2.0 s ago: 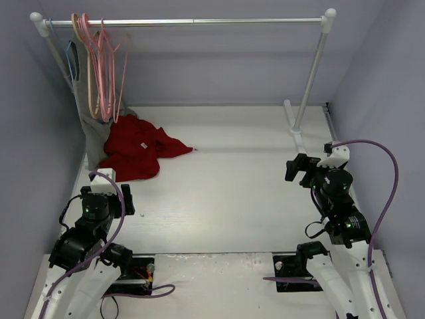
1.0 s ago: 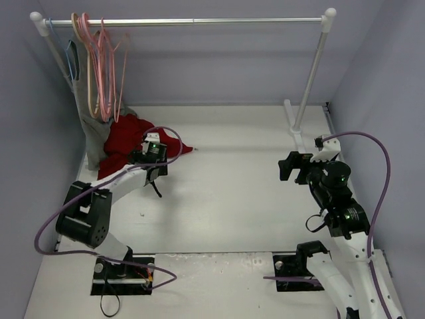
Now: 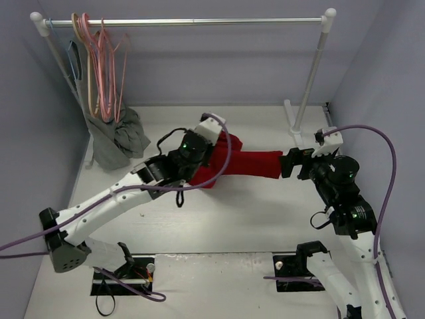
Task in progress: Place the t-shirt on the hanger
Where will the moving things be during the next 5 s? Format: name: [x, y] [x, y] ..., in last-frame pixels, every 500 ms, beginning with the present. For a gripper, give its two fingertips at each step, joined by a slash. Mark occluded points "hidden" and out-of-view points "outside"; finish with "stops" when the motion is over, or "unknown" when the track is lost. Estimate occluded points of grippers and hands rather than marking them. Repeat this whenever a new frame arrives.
red t-shirt: [224, 161] [216, 196] [216, 196] [216, 196] [216, 196] [217, 168] [220, 101] [212, 158] [212, 176] [209, 179] [209, 179]
robot's left gripper: [206, 145]/[207, 146] [177, 196]/[179, 197] [173, 203]/[180, 205] [172, 213]/[180, 216] [178, 214]/[178, 215] [177, 151]/[177, 151] [153, 73]/[153, 73] [176, 177]/[176, 177] [169, 194]/[177, 195] [165, 154]/[176, 155] [123, 97]/[135, 97]
robot's right gripper: [279, 157]/[304, 153] [265, 165]/[285, 161] [244, 169]/[257, 163] [232, 178]/[244, 169] [230, 180]/[236, 174] [232, 129]/[232, 129] [279, 50]/[280, 50] [248, 174]/[249, 174] [243, 192]/[253, 191] [239, 183]/[251, 181] [234, 180]/[246, 176]

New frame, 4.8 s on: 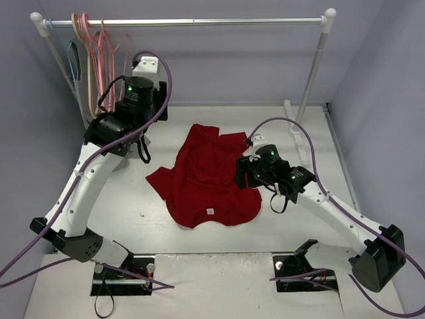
red t-shirt: [209, 179] [209, 179] [209, 179] [209, 179] [209, 179] [209, 179] [209, 179] [208, 173] [208, 169] stops
thin pink hanger: [118, 71] [118, 71] [118, 70] [121, 59] [128, 61] [158, 122] [169, 159] [171, 165] [174, 166] [176, 168] [178, 168]
robot's left gripper: [149, 106]/[161, 106] [108, 95]/[120, 95] [114, 99]/[123, 99] [121, 94]/[122, 94] [123, 84]/[124, 84] [150, 154]/[150, 154] [154, 191]/[155, 191] [155, 190]/[156, 190] [160, 191]/[160, 191] stops
robot's right gripper: [235, 181]/[247, 177] [233, 180]/[246, 175] [234, 182]/[246, 177] [234, 182]/[247, 176] [235, 182]/[248, 177] [240, 184]/[248, 182] [234, 188]/[238, 188] [232, 154]/[240, 152] [245, 186]/[251, 185] [246, 195]/[252, 194] [245, 195]/[250, 195]

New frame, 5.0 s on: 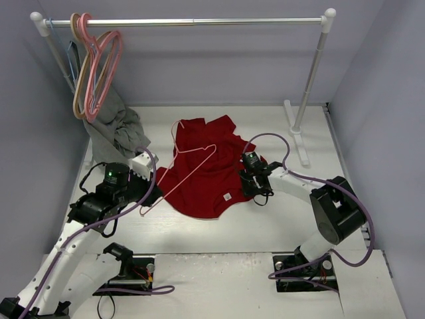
red t-shirt: [208, 169] [208, 169] [208, 168] [208, 168] [208, 167] [208, 167] [211, 163] [214, 159] [216, 157] [217, 157] [219, 157]
thin pink hanger: [177, 168] [180, 171] [189, 179] [198, 190] [208, 192] [221, 189] [229, 177] [235, 163] [237, 154] [236, 150] [238, 148]
robot's left gripper: [162, 193]/[162, 193] [164, 194]/[165, 194] [170, 200]/[171, 200] [176, 212]/[176, 212] [184, 211]/[184, 211] [197, 211]/[198, 211] [210, 205]/[211, 205] [222, 190]/[223, 191] [228, 181]/[228, 181] [227, 177]/[228, 177] [228, 175]/[228, 175]
robot's right gripper: [245, 196]/[250, 195] [249, 193]/[249, 193] [248, 181]/[248, 181] [250, 178]/[250, 178] [248, 177]/[248, 177] [245, 175]/[245, 175] [242, 160]/[242, 160] [244, 146]/[244, 146] [237, 137]/[237, 137] [234, 132]/[243, 132] [254, 129]/[268, 123]

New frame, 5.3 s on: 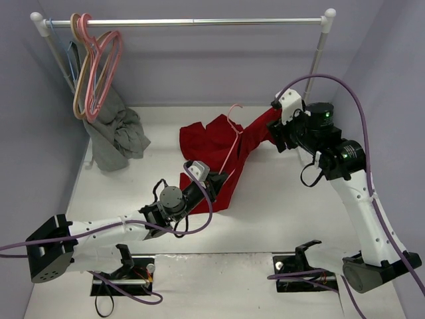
red t-shirt: [222, 156] [223, 156] [225, 157] [227, 160] [229, 164] [231, 167] stops
thin pink hanger: [238, 147] [239, 150] [242, 152] [243, 151] [243, 150] [246, 152] [247, 154] [249, 156] stops
robot's left gripper: [226, 173]/[226, 174] [227, 178]/[228, 178] [226, 178]/[226, 178] [220, 169]/[220, 169] [202, 141]/[214, 148] [176, 132]/[188, 131] [206, 180]/[214, 177] [218, 180]/[225, 176] [230, 180]/[236, 177] [231, 187]/[237, 185] [234, 193]/[241, 191]
robot's right gripper: [272, 135]/[286, 124] [255, 135]/[265, 119] [248, 141]/[251, 133] [247, 140]/[248, 136] [250, 143]/[250, 142] [256, 143]/[256, 141] [259, 147]/[260, 146] [260, 151]/[260, 150] stops

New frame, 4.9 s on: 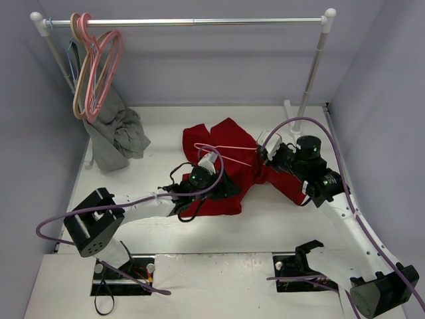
red t-shirt: [233, 169] [234, 170] [234, 170] [234, 170] [234, 170] [233, 168] [232, 165] [231, 162] [227, 161] stops
thin pink hanger: [252, 156] [252, 156] [252, 156] [252, 156] [252, 156] [253, 157] [254, 159] [252, 161] [243, 158] [238, 151] [236, 162]
robot's left gripper: [233, 193]/[240, 191] [241, 197]/[248, 196] [246, 201]/[252, 200] [248, 197]/[251, 197] [252, 198]/[252, 198] [218, 180]/[218, 180] [192, 162]/[192, 162] [190, 153]/[190, 153] [196, 147]/[196, 147] [201, 145]/[201, 145] [205, 146]/[205, 146]
robot's right gripper: [260, 153]/[260, 151] [260, 152]/[261, 151] [260, 153]/[261, 151] [260, 153]/[261, 151] [260, 153]/[261, 152] [262, 153]/[263, 152] [263, 153]/[264, 152] [263, 157]/[264, 156] [246, 154]/[246, 153] [240, 146]/[241, 145] [237, 160]/[238, 158]

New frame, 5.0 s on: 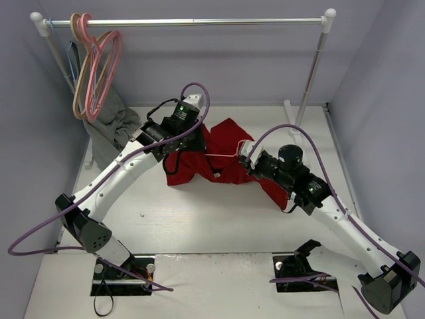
red t-shirt: [227, 161] [227, 164] [227, 166] [227, 165] [227, 165] [227, 165] [227, 165] [226, 165] [219, 150] [206, 109] [190, 120]
thin pink hanger: [236, 161] [234, 165] [233, 169] [232, 168] [230, 169] [230, 168] [229, 167] [230, 161] [226, 126] [218, 53] [213, 59]
robot's left gripper: [205, 146]/[205, 146] [210, 152]/[210, 152] [190, 129]/[204, 132] [183, 149]/[190, 160] [187, 157]/[191, 167] [193, 162]/[196, 171] [199, 167]/[201, 171] [202, 172]/[202, 172] [193, 153]/[193, 154] [184, 86]/[185, 87] [172, 83]/[173, 83]
robot's right gripper: [237, 159]/[238, 158] [236, 165]/[237, 163] [235, 168]/[236, 167] [235, 165]/[235, 164] [234, 167]/[234, 166] [233, 166]/[233, 165] [232, 165]/[232, 164] [235, 161]/[236, 159] [250, 154]/[258, 142] [275, 115]/[298, 97] [275, 121]/[298, 105]

